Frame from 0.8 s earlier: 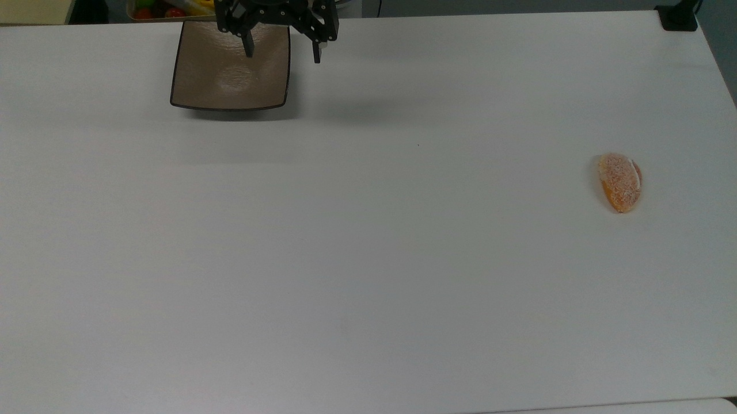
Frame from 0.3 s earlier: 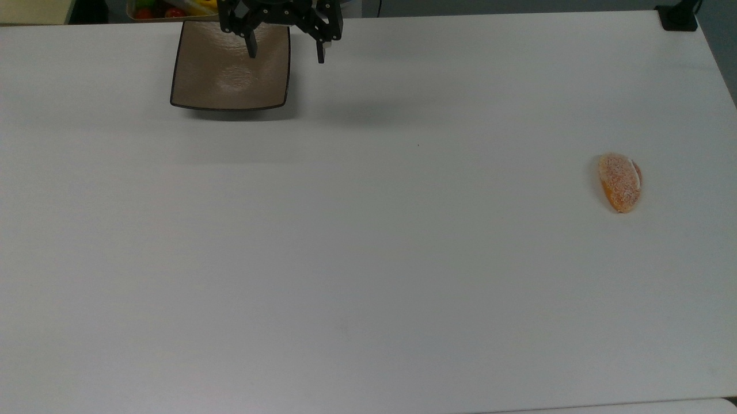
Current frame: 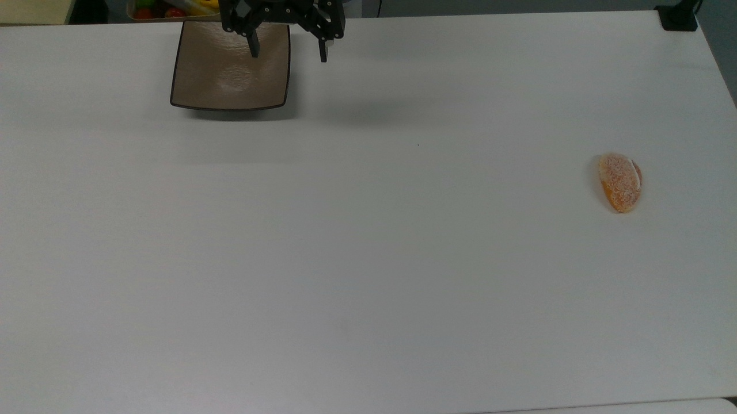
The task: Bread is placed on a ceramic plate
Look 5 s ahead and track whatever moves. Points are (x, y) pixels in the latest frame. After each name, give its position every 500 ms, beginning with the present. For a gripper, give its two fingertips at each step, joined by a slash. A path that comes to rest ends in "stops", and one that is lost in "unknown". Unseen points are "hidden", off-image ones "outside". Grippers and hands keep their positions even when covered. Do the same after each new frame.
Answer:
bread roll: (620, 183) (620, 183) (620, 183) (620, 183) (620, 183) (620, 183) (620, 183) (620, 183) (621, 183) (622, 181) (617, 168)
gripper: (261, 52)/(323, 57) (299, 57)/(361, 58) (352, 95)/(412, 92) (449, 100)/(509, 91) (555, 124)/(612, 112) (585, 143)/(637, 131) (599, 160)/(646, 149) (597, 173)/(642, 162) (602, 176)/(640, 167) (615, 177)/(630, 174) (619, 161)/(630, 158)

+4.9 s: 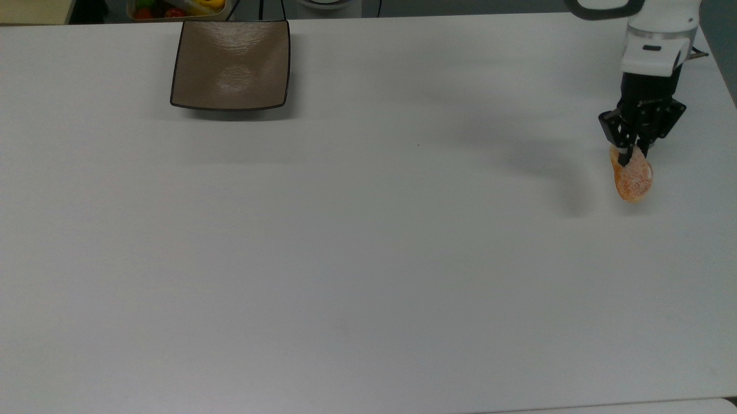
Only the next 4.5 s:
bread roll: (631, 171) (534, 148) (409, 90) (268, 35) (245, 39) (243, 52) (243, 59) (241, 68) stops
gripper: (624, 164)/(637, 162) (534, 140)/(545, 139) (406, 75)/(418, 73) (261, 18)/(273, 15) (233, 27)/(245, 22) (233, 44)/(250, 37) (226, 52)/(256, 41) (218, 54)/(263, 38) (224, 50)/(278, 41) (272, 34)/(332, 38)

